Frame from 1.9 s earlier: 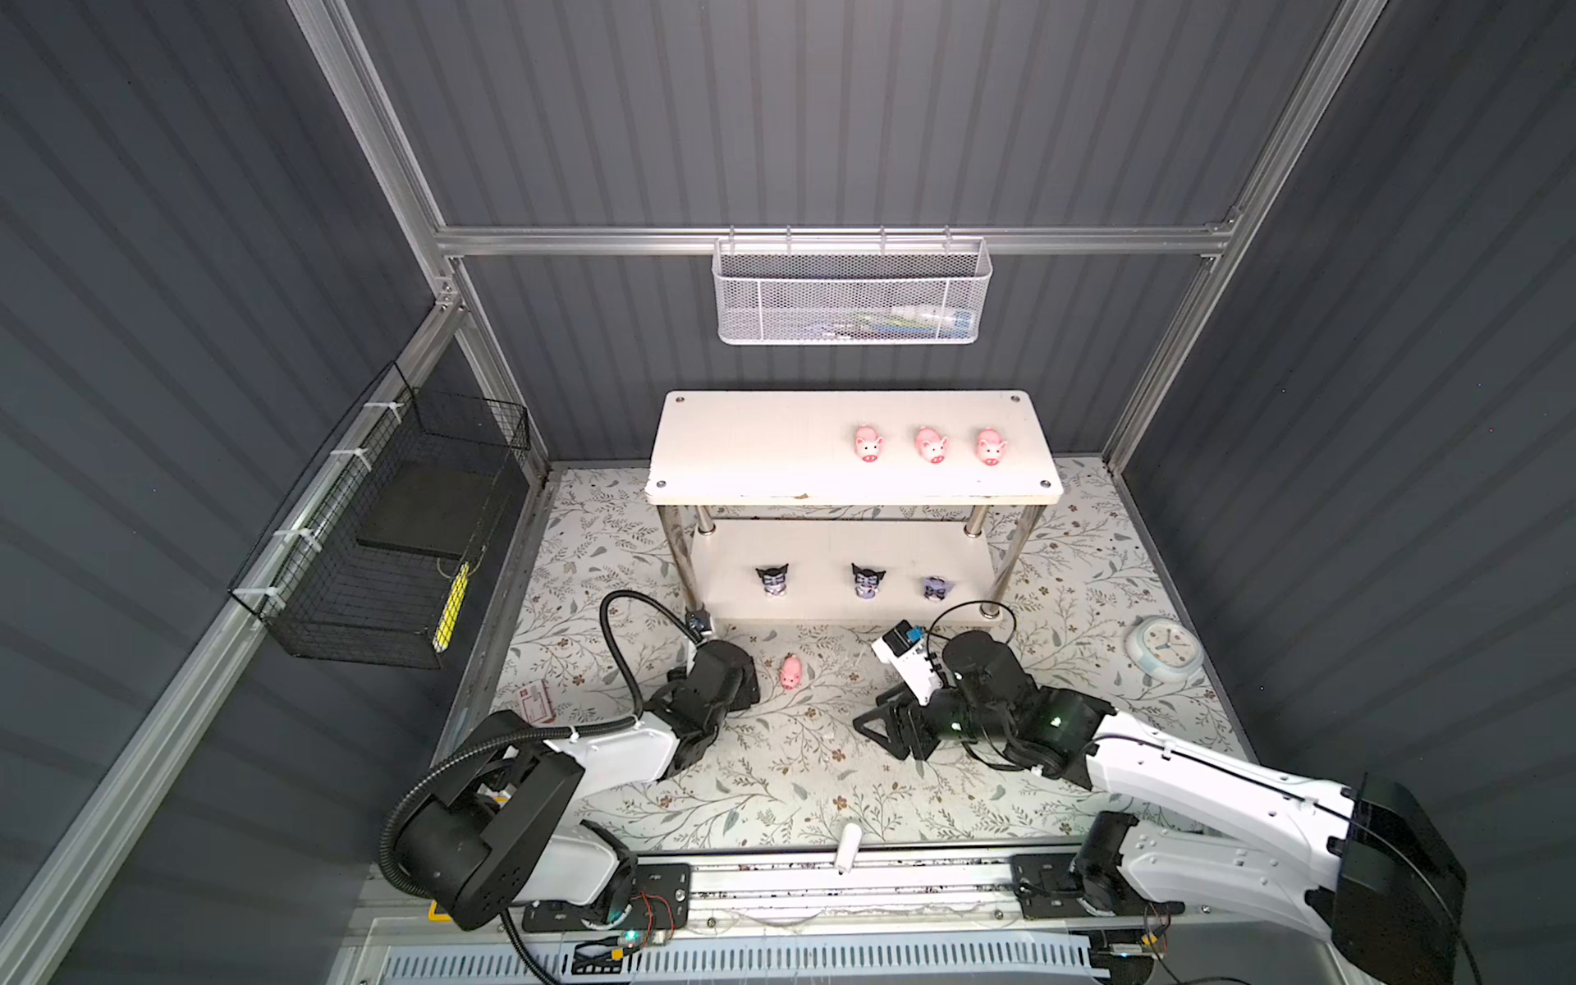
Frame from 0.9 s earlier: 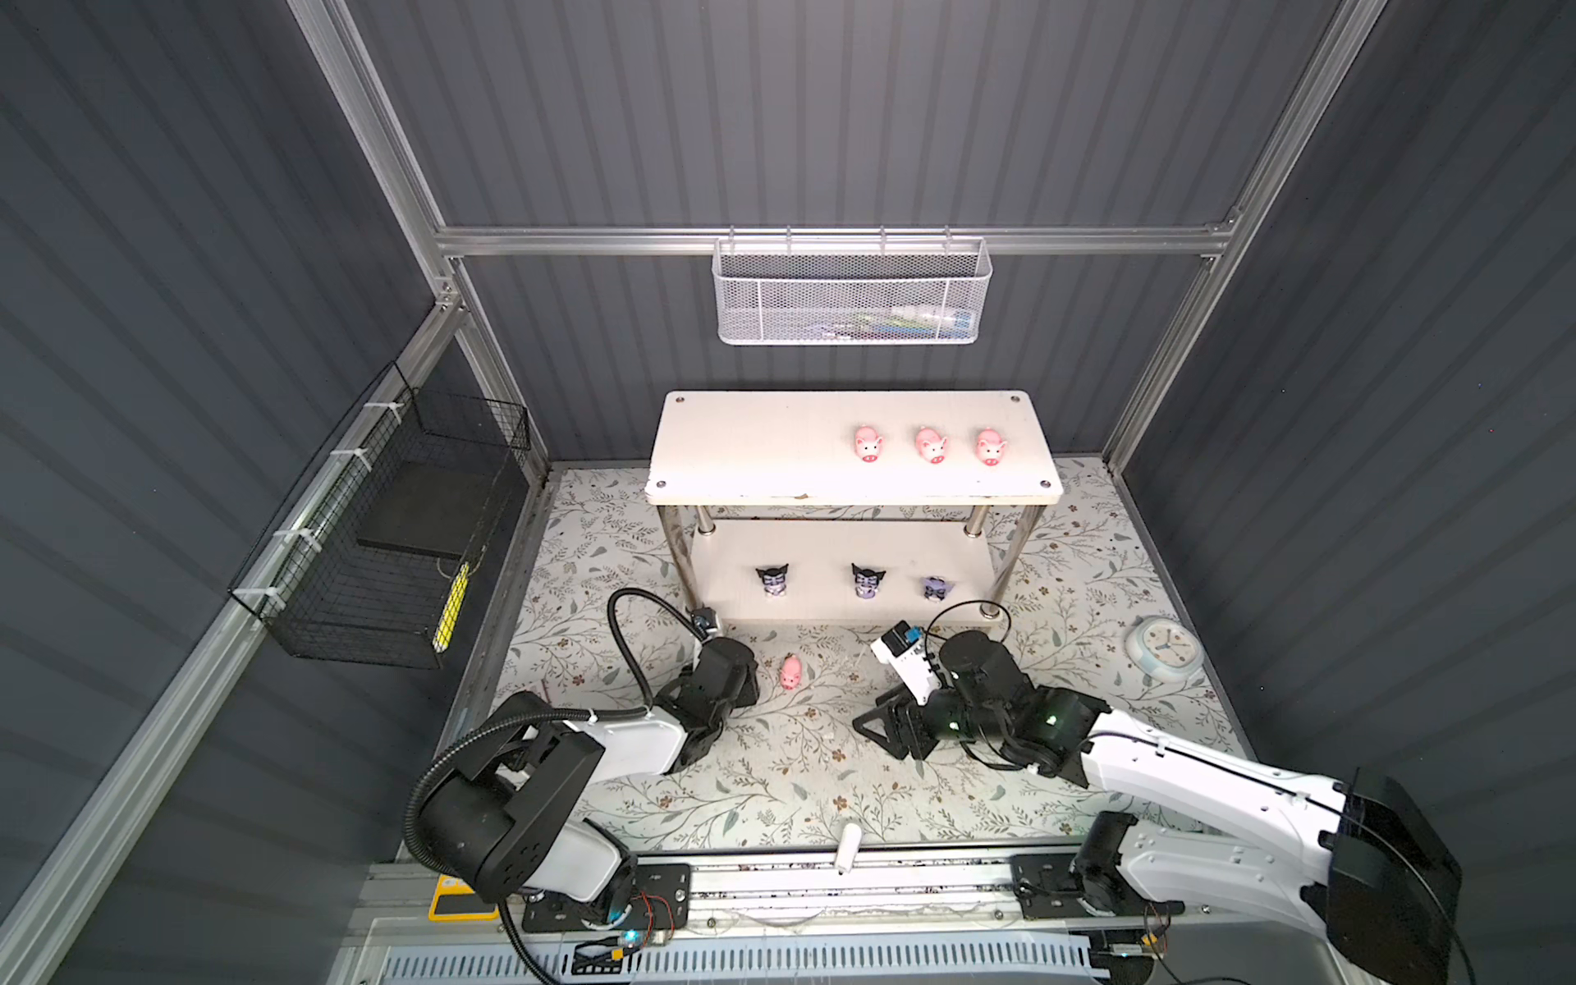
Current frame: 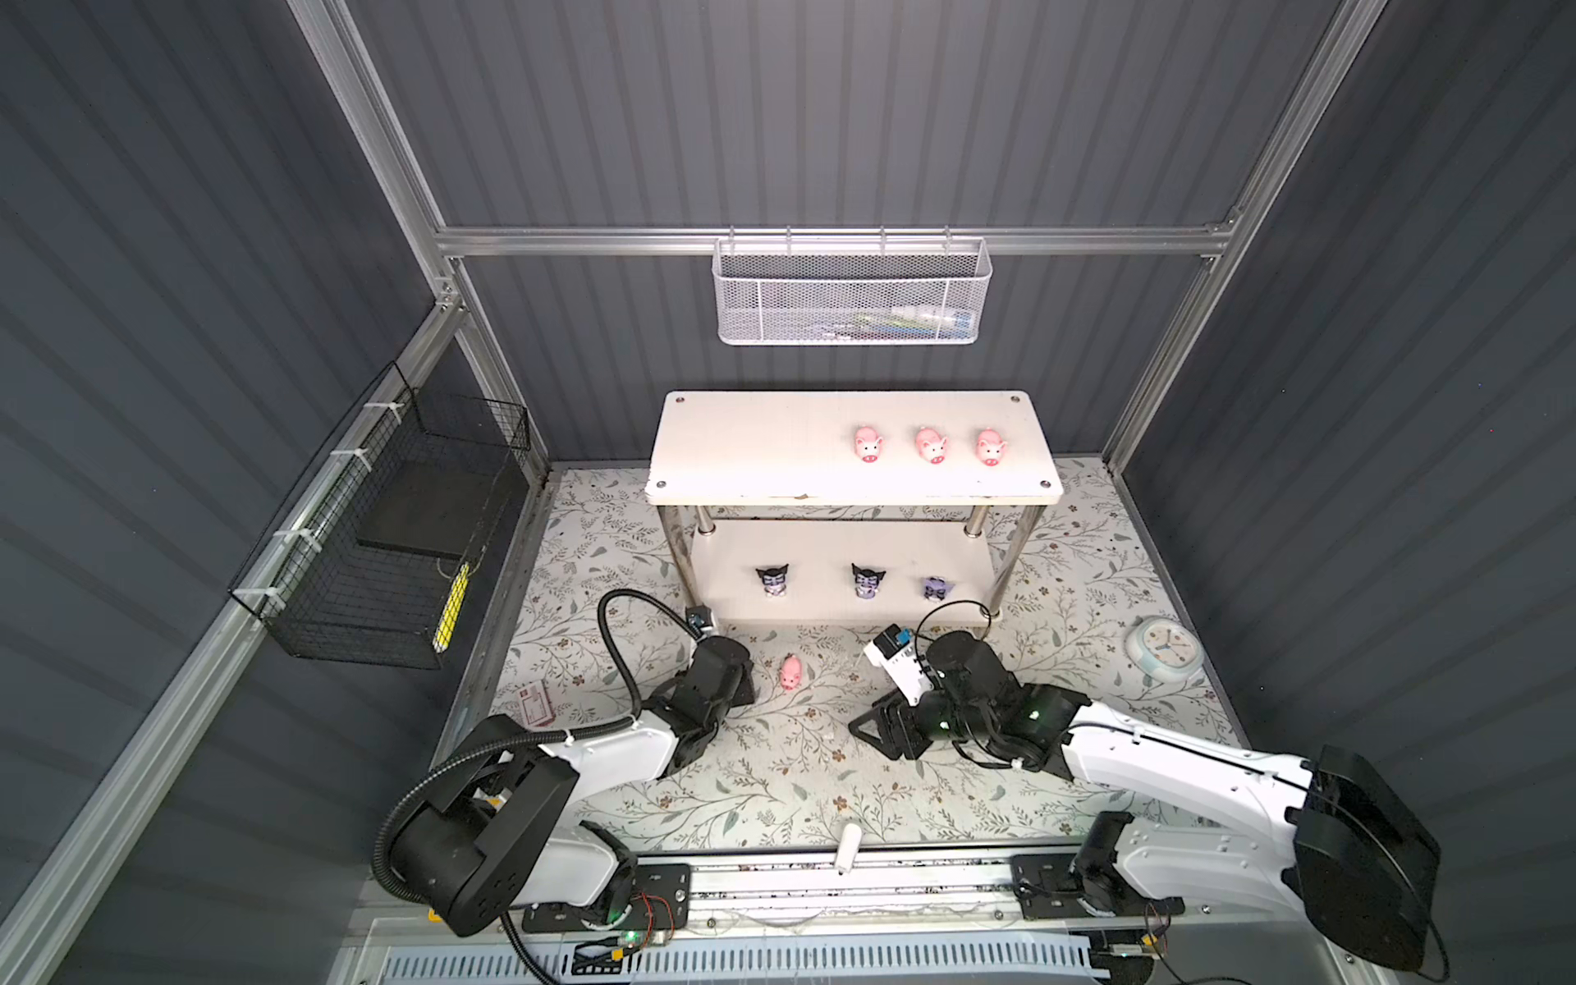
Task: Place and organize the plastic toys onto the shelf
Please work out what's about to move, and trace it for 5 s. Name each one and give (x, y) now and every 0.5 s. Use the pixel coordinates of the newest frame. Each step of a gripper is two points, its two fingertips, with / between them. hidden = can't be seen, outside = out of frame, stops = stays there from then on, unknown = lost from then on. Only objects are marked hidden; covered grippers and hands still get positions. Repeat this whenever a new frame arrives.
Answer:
robot's left gripper: (720, 663)/(739, 660) (712, 665)/(731, 661) (693, 648)/(712, 643) (669, 596)/(692, 592) (704, 492)/(729, 491) (775, 446)/(796, 446) (791, 427)/(812, 426) stops

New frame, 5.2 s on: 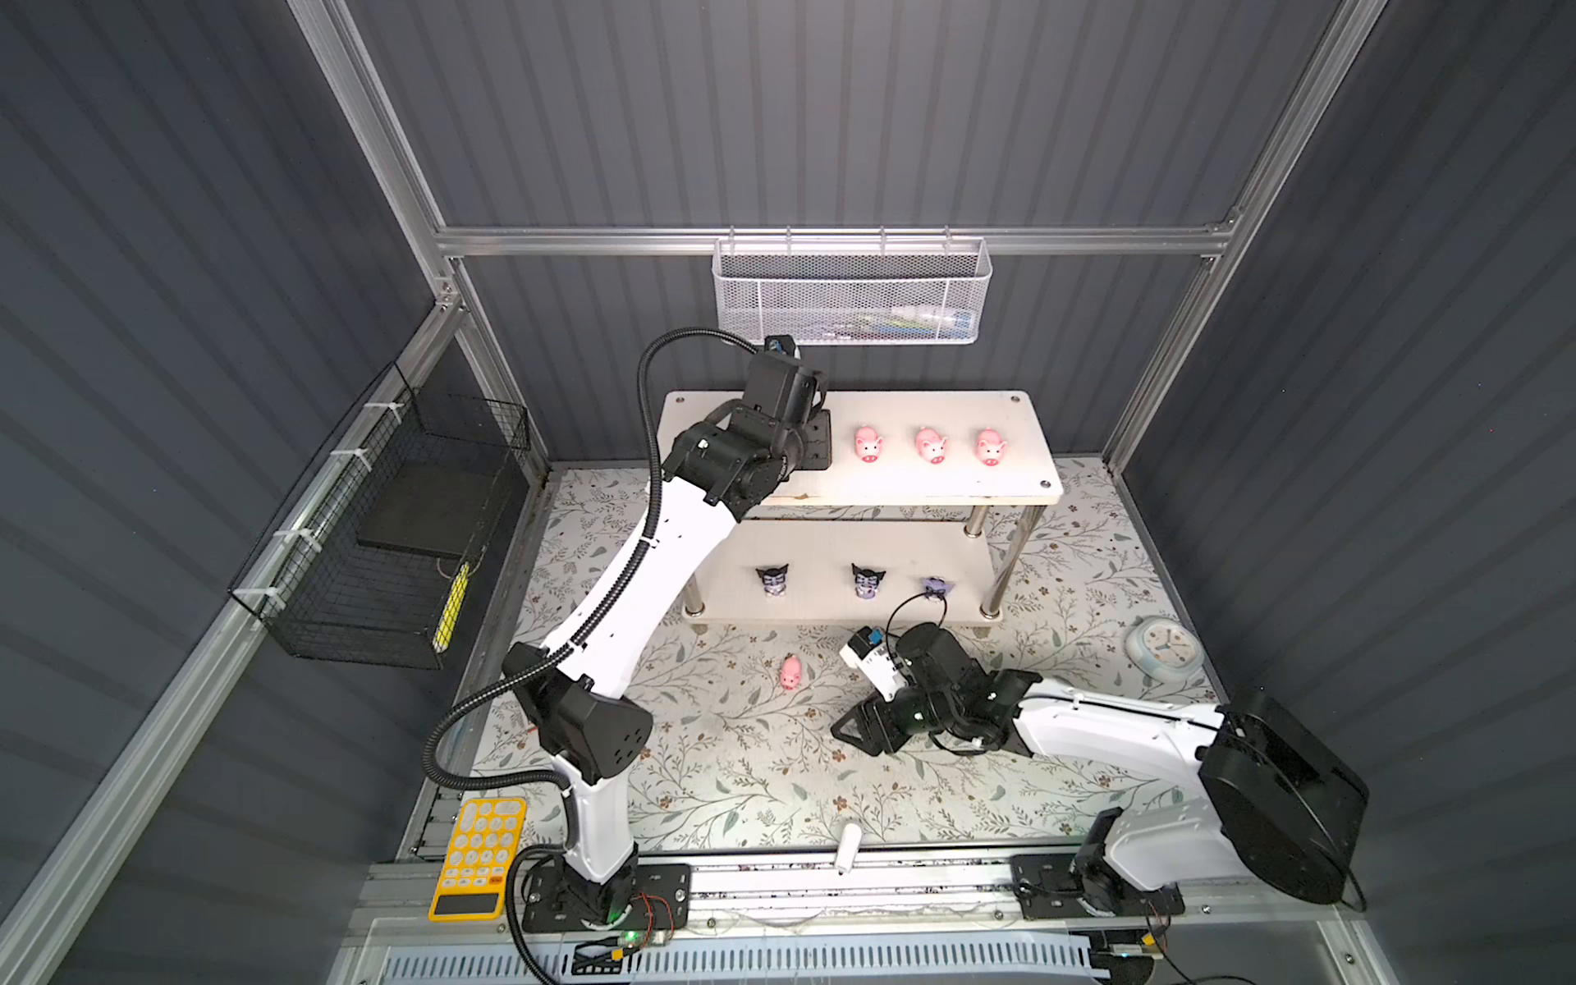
robot's left gripper: (779, 429)/(821, 428) (779, 422)/(823, 421) (713, 435)/(764, 432) (671, 595)/(720, 592) (726, 675)/(773, 679) (754, 681)/(802, 686) (772, 678)/(817, 682) (780, 676)/(821, 681) (781, 674)/(816, 677) stops
robot's right gripper: (831, 729)/(851, 712) (831, 730)/(851, 714) (832, 720)/(851, 703) (836, 709)/(856, 693) (843, 694)/(867, 681) (852, 696)/(876, 685) stops

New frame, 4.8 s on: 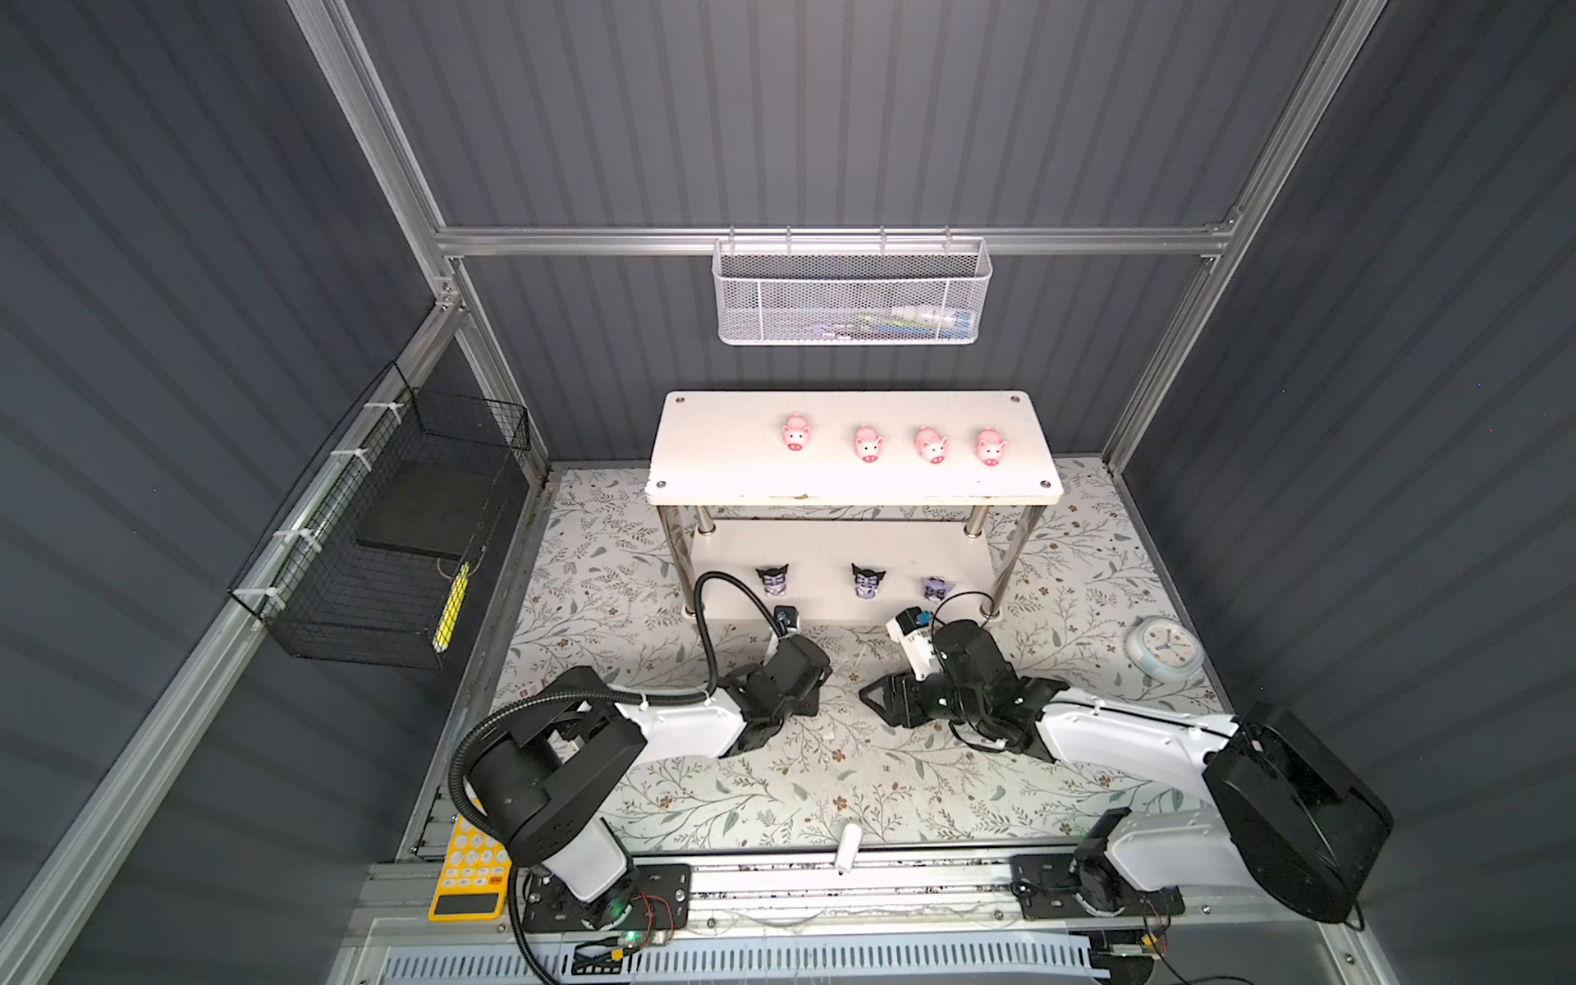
pink pig toy: hidden hidden (719, 584) hidden hidden hidden hidden hidden hidden (721, 428) (721, 428)
robot's left gripper: (790, 671)/(809, 673) (781, 659)/(800, 661) (729, 611)/(751, 612) (710, 509)/(738, 510) (722, 456)/(745, 455) (713, 432)/(733, 430) (713, 427)/(734, 426) (708, 424)/(738, 422) (695, 413)/(734, 409) (603, 483)/(653, 475) (597, 601)/(655, 587)
robot's right gripper: (860, 692)/(884, 684) (861, 692)/(884, 684) (859, 701)/(881, 693) (853, 706)/(874, 698) (854, 696)/(875, 685) (856, 698)/(877, 686) (857, 700)/(879, 689) (857, 704)/(879, 692) (857, 704)/(879, 693) (890, 666)/(915, 655) (1018, 628)/(1055, 636)

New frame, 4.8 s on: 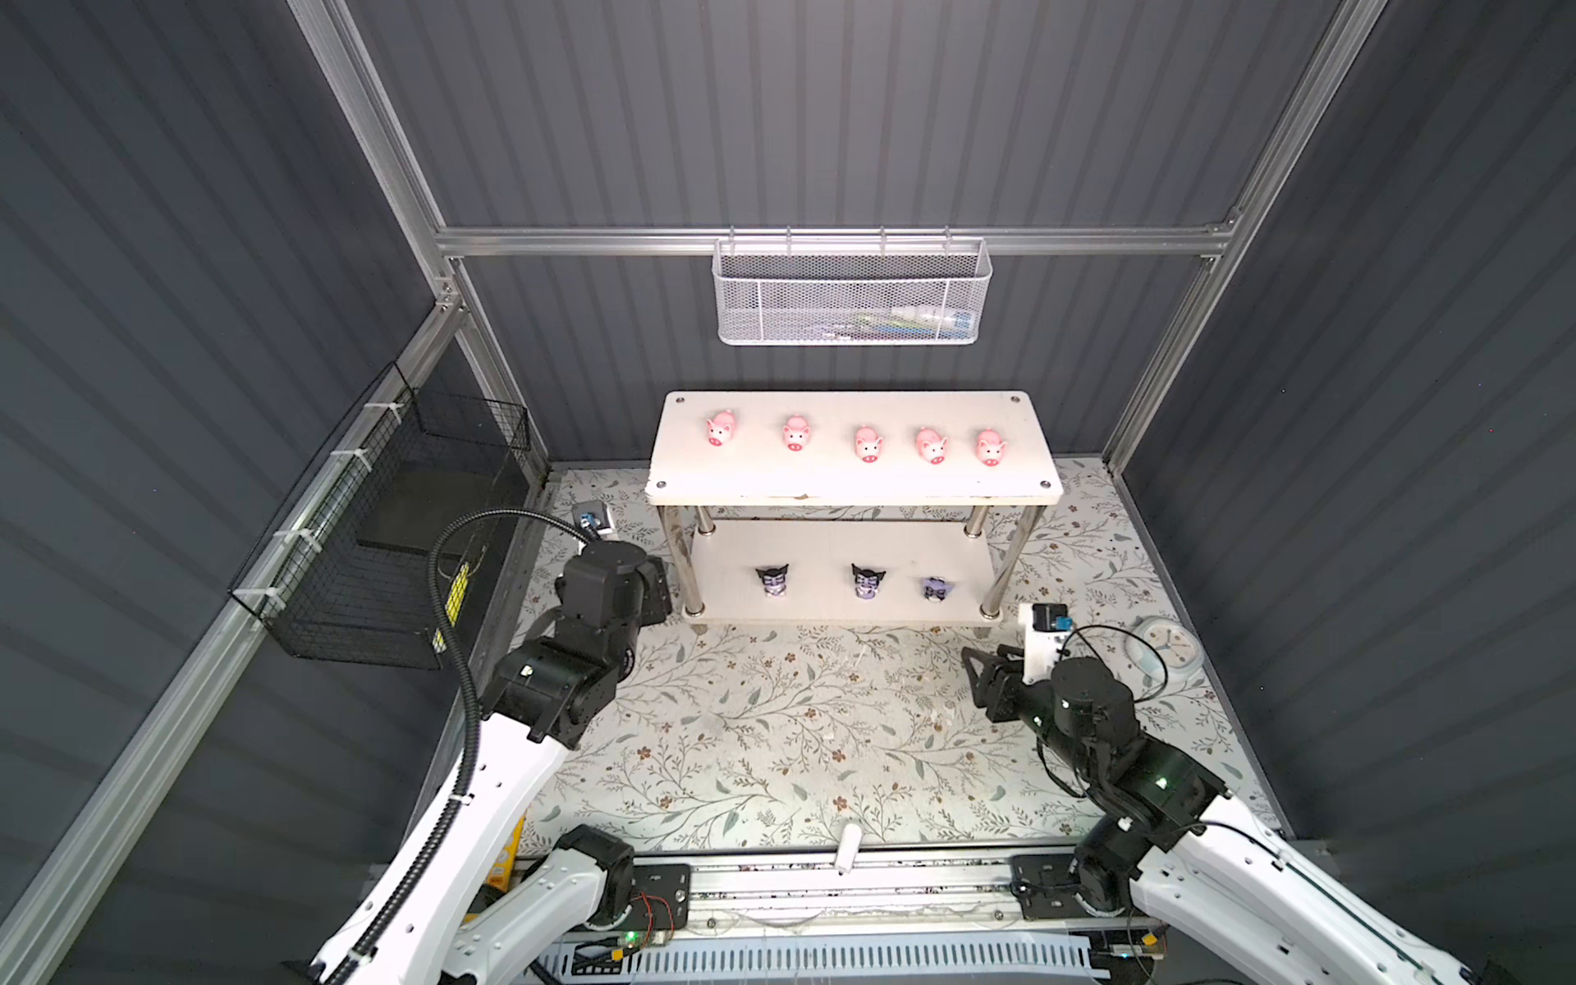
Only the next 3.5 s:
robot's left gripper: (595, 571)/(651, 561) (579, 614)/(633, 594) (569, 611)/(622, 590) (591, 613)/(645, 600) stops
robot's right gripper: (964, 649)/(997, 647) (1059, 611)/(1097, 625) (1069, 593)/(1105, 608) (1063, 582)/(1101, 595) (1069, 584)/(1108, 596) (1056, 585)/(1101, 595) (1044, 579)/(1106, 591) (1045, 577)/(1107, 589)

